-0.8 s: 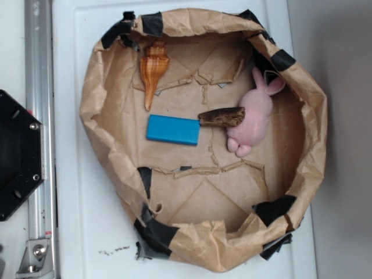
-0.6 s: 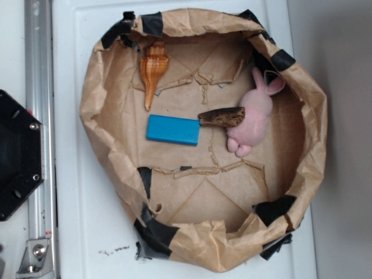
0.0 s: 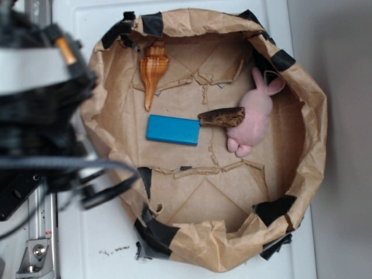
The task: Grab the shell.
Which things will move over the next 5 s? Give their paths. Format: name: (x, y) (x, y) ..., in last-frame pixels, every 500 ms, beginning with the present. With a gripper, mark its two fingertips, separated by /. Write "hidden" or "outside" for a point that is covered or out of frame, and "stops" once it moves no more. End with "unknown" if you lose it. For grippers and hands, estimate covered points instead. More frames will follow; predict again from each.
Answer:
black robot gripper: (51, 96)/(38, 154) (133, 80)/(122, 128) (139, 60)/(132, 102) (129, 44)/(127, 85) (125, 43)/(124, 87) (137, 49)/(137, 94) (162, 59)/(159, 100) (159, 61)/(149, 101) (145, 59)/(131, 100) (145, 59)/(129, 99) (145, 59)/(127, 99)

